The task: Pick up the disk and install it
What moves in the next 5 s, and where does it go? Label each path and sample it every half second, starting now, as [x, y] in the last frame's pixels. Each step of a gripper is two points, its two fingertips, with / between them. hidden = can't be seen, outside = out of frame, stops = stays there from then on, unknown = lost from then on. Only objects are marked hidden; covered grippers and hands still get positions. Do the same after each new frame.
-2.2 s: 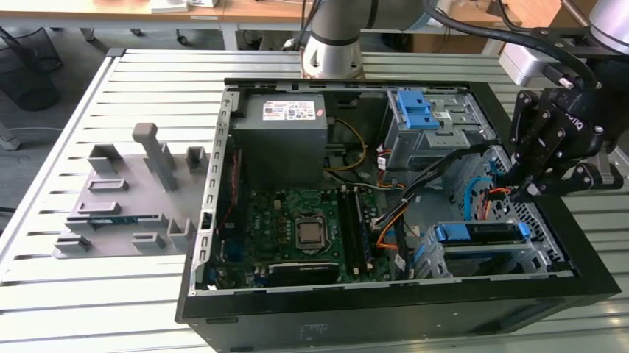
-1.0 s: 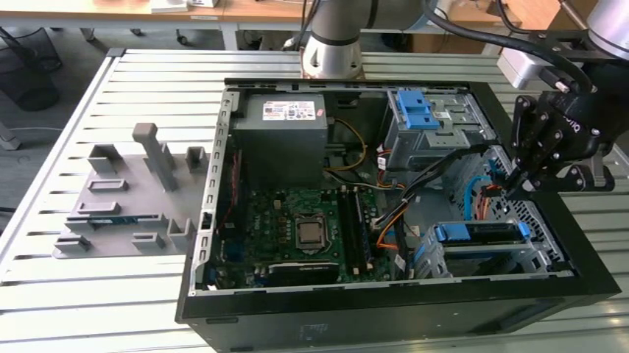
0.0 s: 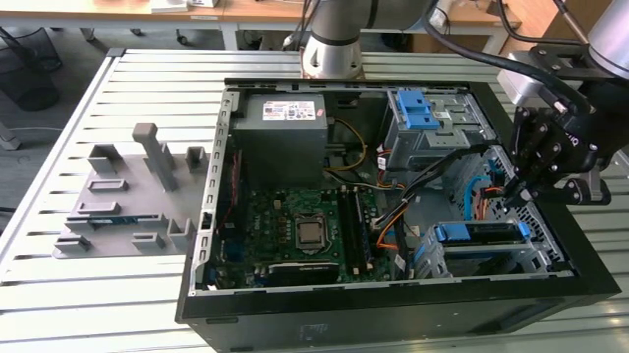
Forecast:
gripper: [512, 196]/[514, 201] [510, 198]/[512, 203] [507, 204]/[510, 208] [504, 206]/[506, 210] [503, 206]/[505, 211] [501, 208]/[503, 213] [500, 211]/[502, 216] [500, 211]/[502, 216] [499, 212]/[501, 217] stops

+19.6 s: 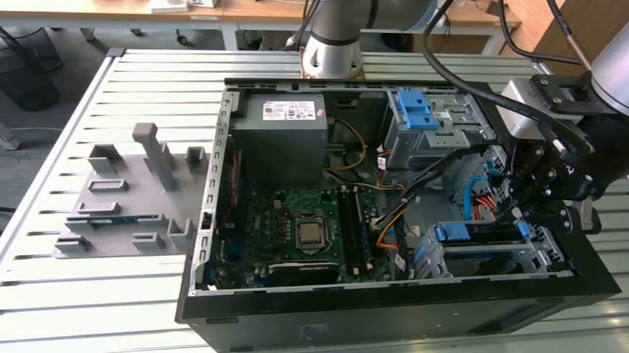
gripper: [504, 216]/[505, 216] [506, 215]/[506, 216] [509, 211]/[509, 211] [514, 203]/[514, 204] [520, 195]/[520, 195] [513, 194]/[513, 194] [508, 190]/[508, 190] [502, 183]/[502, 183] [496, 179]/[497, 180] [496, 178]/[496, 179] [493, 173]/[494, 175]

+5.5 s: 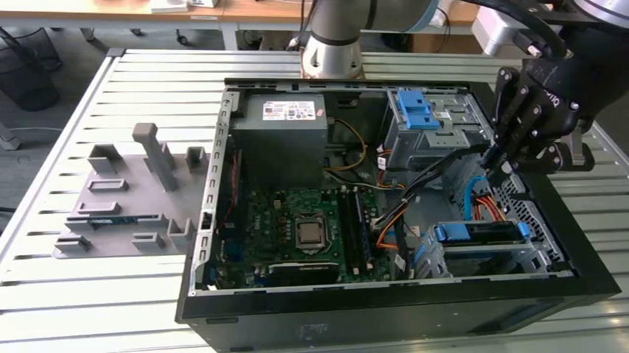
gripper: [491, 169]/[494, 176] [490, 168]/[495, 179] [488, 169]/[495, 184] [488, 174]/[496, 190] [488, 180]/[496, 196] [489, 189]/[494, 198] [489, 194]/[492, 198] [488, 195]/[490, 199] [488, 195]/[490, 199] [485, 190]/[487, 194] [486, 196]/[488, 201]

